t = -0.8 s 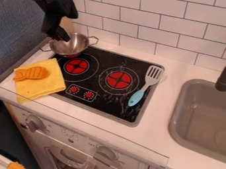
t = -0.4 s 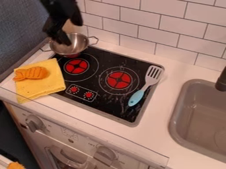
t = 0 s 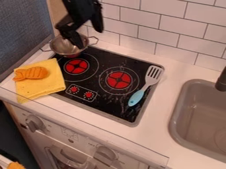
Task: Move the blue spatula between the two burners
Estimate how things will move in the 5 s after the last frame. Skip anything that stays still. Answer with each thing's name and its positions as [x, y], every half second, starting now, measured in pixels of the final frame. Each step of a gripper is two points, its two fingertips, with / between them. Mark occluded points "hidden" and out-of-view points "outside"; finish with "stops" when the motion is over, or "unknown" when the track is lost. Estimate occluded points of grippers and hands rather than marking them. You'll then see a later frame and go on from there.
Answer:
blue-handled spatula: [146, 85] [146, 85] [146, 85] [146, 85] [141, 84] [144, 77] [140, 72] [126, 68] [113, 64] [103, 62] [101, 62]
black robot gripper: [82, 48]/[101, 32] [96, 67]/[122, 58] [110, 80]/[134, 77] [123, 93]/[145, 97] [131, 93]/[143, 97] [135, 88]/[147, 90] [132, 82]/[144, 84] [118, 77]/[130, 79] [105, 73]/[117, 74] [94, 69]/[106, 71] [88, 69]/[108, 71]

